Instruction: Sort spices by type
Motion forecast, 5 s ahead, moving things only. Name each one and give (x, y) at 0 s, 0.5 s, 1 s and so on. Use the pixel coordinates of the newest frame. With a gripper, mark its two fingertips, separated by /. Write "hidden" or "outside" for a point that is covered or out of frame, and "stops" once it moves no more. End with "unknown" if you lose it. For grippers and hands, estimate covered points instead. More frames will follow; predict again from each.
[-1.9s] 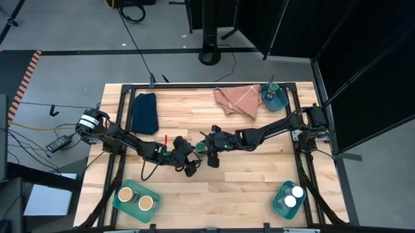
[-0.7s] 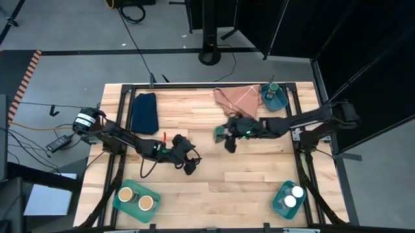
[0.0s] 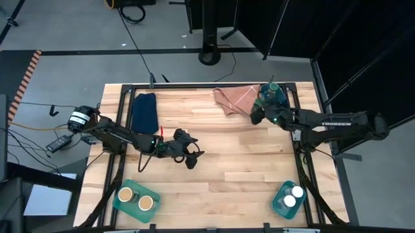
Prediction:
green-lidded spice jar: (261, 103) (271, 95) (272, 96) (273, 98) stops
robot's left gripper: (198, 140)/(204, 152) (198, 137)/(204, 148) (198, 136)/(204, 147) (198, 136)/(204, 147) (198, 137)/(204, 148) (199, 138)/(204, 149) (200, 140)/(205, 151) (200, 138)/(203, 151) (185, 122)/(184, 136) (149, 108)/(144, 123) (140, 108)/(136, 121)
robot's right gripper: (253, 105)/(260, 101) (271, 98)/(279, 96) (274, 95)/(282, 95) (275, 97)/(282, 97) (273, 100)/(283, 100) (270, 100)/(281, 99) (267, 91)/(279, 90) (265, 82)/(277, 78) (267, 91)/(275, 83) (296, 107)/(295, 95) (312, 123)/(307, 110)

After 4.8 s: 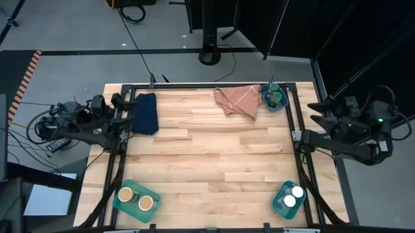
robot's left gripper: (141, 104)/(138, 118) (139, 117)/(131, 130) (148, 126)/(138, 139) (147, 133)/(135, 146) (157, 137)/(147, 148) (160, 125)/(159, 137) (161, 136)/(155, 149) stops
robot's right gripper: (308, 117)/(305, 105) (308, 128)/(302, 114) (293, 137)/(283, 124) (285, 145)/(274, 132) (276, 152)/(269, 137) (267, 155)/(262, 141) (262, 152)/(259, 138) stops

